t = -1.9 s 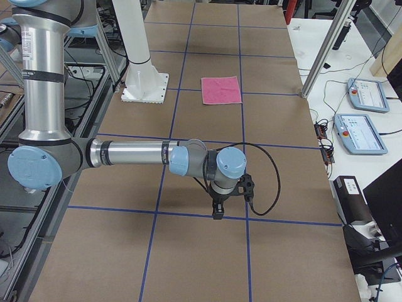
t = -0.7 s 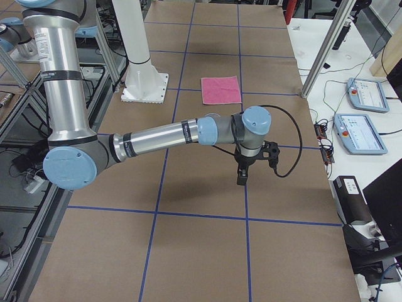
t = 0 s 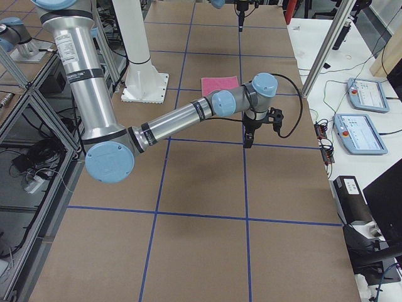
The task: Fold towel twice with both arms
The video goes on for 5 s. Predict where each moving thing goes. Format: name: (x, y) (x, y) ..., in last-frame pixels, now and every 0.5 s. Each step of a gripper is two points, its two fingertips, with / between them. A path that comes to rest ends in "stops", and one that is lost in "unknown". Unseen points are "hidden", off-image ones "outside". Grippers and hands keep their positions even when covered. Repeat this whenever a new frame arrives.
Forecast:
robot's left gripper: (239, 26)/(239, 31) (228, 49)/(230, 52) (216, 62)/(220, 65) (205, 70)/(209, 74) (202, 72)/(206, 77) (202, 74)/(205, 77) (202, 74)/(205, 78) (202, 74)/(205, 78) (201, 75)/(204, 79) stops
robot's right gripper: (246, 126)/(245, 143) (243, 112)/(240, 128) (233, 100)/(229, 115) (225, 93)/(220, 108) (222, 91)/(218, 105) stops

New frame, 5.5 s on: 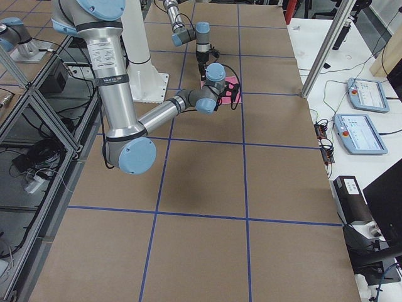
robot's right gripper: (220, 91)/(216, 106) (215, 89)/(211, 103) (210, 86)/(207, 100) (209, 89)/(206, 103) (207, 91)/(204, 103) (205, 93)/(203, 105) (205, 96)/(203, 106) (206, 94)/(204, 104) (205, 95)/(203, 104) (205, 97)/(203, 104) (204, 99)/(204, 102)

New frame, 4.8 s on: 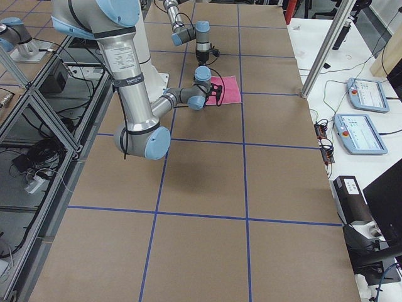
robot's left gripper: (202, 77)/(202, 77) (203, 77)/(203, 77) (203, 76)/(203, 76) (203, 76)/(203, 76) (206, 73)/(206, 73) (211, 71)/(211, 71) (214, 71)/(214, 71) (218, 70)/(218, 71) (221, 72)/(221, 72) stops
robot's right gripper: (205, 97)/(203, 103) (204, 100)/(204, 100) (205, 96)/(205, 96) (202, 88)/(202, 88) (201, 87)/(201, 87) (207, 87)/(207, 87) (215, 88)/(215, 88) (220, 88)/(220, 89) (225, 91)/(225, 91) stops

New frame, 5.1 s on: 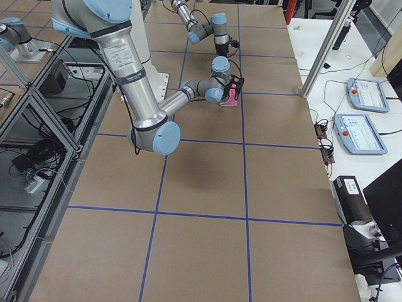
robot's left gripper: (224, 71)/(224, 71) (224, 71)/(224, 71) (224, 71)/(224, 71) (224, 71)/(225, 71) (223, 70)/(226, 71) (227, 64)/(232, 67) (233, 56)/(238, 59) (233, 55)/(238, 58) (228, 62)/(233, 65) (222, 71)/(227, 74) (222, 73)/(227, 76)
robot's right gripper: (227, 92)/(227, 92) (227, 91)/(227, 91) (227, 91)/(227, 91) (228, 91)/(228, 91) (231, 87)/(227, 96) (231, 80)/(226, 93) (225, 82)/(220, 95) (224, 83)/(219, 96) (232, 82)/(227, 95) (236, 81)/(231, 95) (236, 80)/(231, 94)

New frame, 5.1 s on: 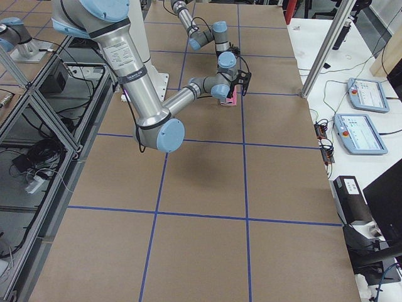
robot's left gripper: (223, 73)/(227, 77) (225, 76)/(230, 79) (226, 77)/(231, 81) (227, 79)/(232, 83) (228, 81)/(233, 84) (230, 82)/(235, 85) (232, 82)/(237, 86) (235, 81)/(241, 85) (243, 74)/(248, 78) (246, 69)/(252, 72) (247, 68)/(253, 70)
robot's right gripper: (236, 80)/(231, 94) (236, 80)/(231, 94) (237, 80)/(232, 94) (238, 80)/(233, 94) (240, 81)/(234, 94) (240, 81)/(235, 95) (241, 82)/(236, 96) (241, 82)/(236, 96) (237, 83)/(232, 97) (230, 86)/(226, 100) (225, 90)/(221, 103)

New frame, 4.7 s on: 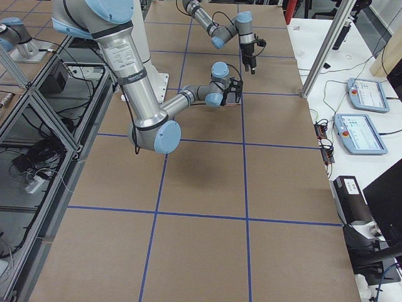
pink and gray towel: (229, 91) (229, 91) (229, 91) (229, 91) (229, 91) (229, 92) (229, 94) (218, 91) (207, 88) stops
robot's right gripper: (228, 88)/(224, 101) (225, 91)/(221, 104) (224, 93)/(219, 106) (223, 96)/(220, 104) (223, 97)/(222, 100) (227, 98)/(227, 98) (224, 95)/(224, 95) (205, 85)/(205, 85) (190, 75)/(190, 75) (193, 69)/(191, 77) (212, 66)/(207, 80)

